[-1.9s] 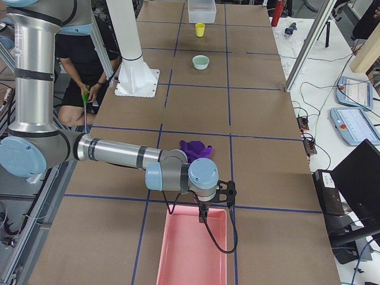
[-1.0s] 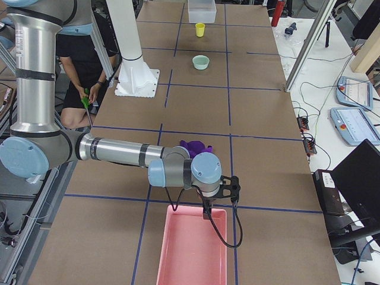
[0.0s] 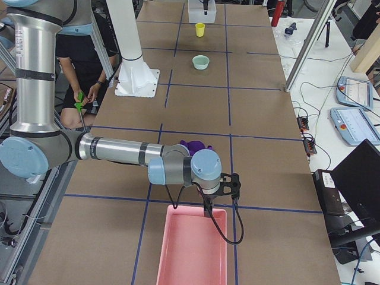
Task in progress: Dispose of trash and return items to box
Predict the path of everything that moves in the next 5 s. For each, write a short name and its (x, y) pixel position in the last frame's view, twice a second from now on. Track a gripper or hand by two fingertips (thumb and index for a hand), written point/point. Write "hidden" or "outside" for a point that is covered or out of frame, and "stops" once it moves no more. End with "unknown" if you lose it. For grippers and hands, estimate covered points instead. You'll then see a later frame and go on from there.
yellow cup: (200, 30) (200, 30) (200, 30) (200, 30) (200, 30) (200, 30) (202, 28) (202, 26) (203, 24) (204, 21) (208, 14)
green-handled reacher tool: (81, 115) (89, 112) (92, 110) stops
hand on the left: (82, 95)/(80, 102) (87, 97)/(86, 102) (88, 98)/(88, 104) (89, 98)/(88, 104) stops
robot's left gripper: (205, 12)/(205, 16) (202, 18)/(202, 22) (201, 23)/(200, 27) (200, 24)/(199, 29) (200, 26)/(199, 29) (200, 28)/(199, 29) (201, 27)/(201, 27) (201, 26)/(201, 26) (201, 24)/(201, 24) (203, 20)/(203, 20) (207, 13)/(207, 13)
robot's right gripper: (210, 189)/(209, 211) (210, 189)/(209, 211) (210, 189)/(210, 211) (210, 189)/(210, 211) (210, 189)/(210, 211) (210, 189)/(210, 211) (212, 183)/(212, 205) (210, 178)/(210, 199) (210, 163)/(209, 182) (204, 151)/(203, 167) (198, 150)/(198, 165)

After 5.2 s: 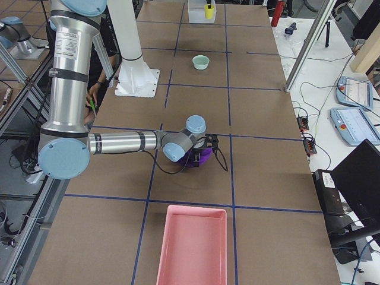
yellow cup: (209, 11) (210, 8) (210, 5) (210, 3) (207, 3) (206, 5) (204, 7) (203, 10) (202, 12) stops
purple cloth: (195, 154) (194, 153) (192, 153) (191, 154) (199, 155) (204, 155) (210, 154) (212, 156) (214, 159) (213, 167) (211, 190)
robot's left gripper: (208, 10)/(208, 11) (209, 6)/(209, 6) (210, 3)/(210, 3) (209, 1)/(209, 1) (206, 1)/(206, 1) (204, 4)/(204, 4) (203, 6)/(203, 6) (202, 9)/(202, 9) (202, 8)/(201, 11) outside/(204, 5) outside/(209, 1)
robot's right gripper: (196, 150)/(196, 165) (193, 151)/(194, 164) (191, 155)/(191, 157) (193, 151)/(193, 152) (199, 148)/(199, 149) (205, 144)/(205, 146) (210, 144)/(210, 145) (213, 146)/(213, 148) (214, 149)/(214, 151) (214, 155)/(215, 156) (213, 176)/(214, 178)

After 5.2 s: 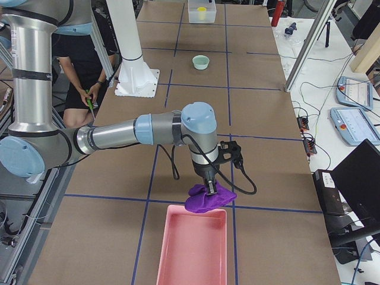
purple cloth: (210, 198) (204, 217) (199, 235) (194, 254) stops
pale green bowl: (201, 62) (201, 62) (201, 62) (201, 62) (201, 62) (201, 62) (201, 59) (202, 56) (206, 50) (215, 37) (217, 24)
robot's left gripper: outside/(209, 5) (214, 13)/(212, 16) (214, 23)/(213, 25) (210, 34)/(209, 37) (204, 46)/(204, 49) (199, 56)/(200, 61) (199, 59)/(200, 62) (199, 59)/(199, 60) (205, 46)/(205, 47) (215, 34)/(215, 34) (218, 25)/(218, 25)
robot's right gripper: (211, 190)/(211, 192) (202, 230)/(203, 232) (199, 240)/(200, 248) (212, 207)/(213, 231) (217, 180)/(219, 202) (218, 171)/(220, 191) (220, 166)/(222, 186) (220, 165)/(222, 185) (219, 166)/(221, 186) (217, 169)/(218, 189) (216, 164)/(216, 184)

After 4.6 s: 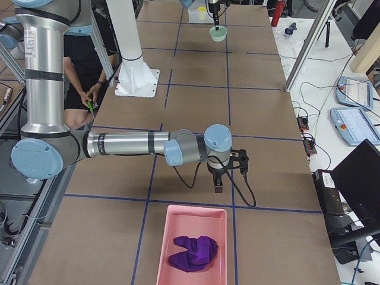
pale green bowl: (218, 33) (217, 21) (216, 9) (214, 1) (209, 3) (204, 5) stops
hand on the left: (91, 100)/(88, 106) (91, 100)/(88, 106) (90, 100)/(87, 106) (90, 100)/(87, 106) (90, 100)/(87, 106) (89, 100)/(87, 106) (89, 100)/(86, 106) (88, 99)/(85, 106) (86, 98)/(84, 104) (84, 96)/(82, 103) (84, 95)/(82, 102)
robot's left gripper: (216, 31)/(216, 31) (219, 22)/(219, 22) (221, 3)/(221, 4) outside outside outside outside outside outside outside outside

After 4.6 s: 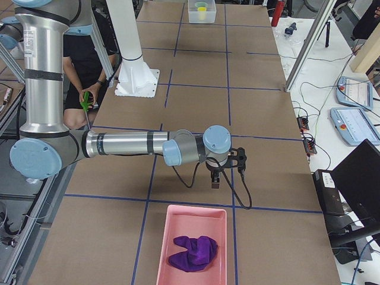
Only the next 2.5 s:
robot's right gripper: (215, 163)/(215, 183) (213, 166)/(212, 186) (213, 167)/(212, 187) (212, 169)/(210, 189) stops

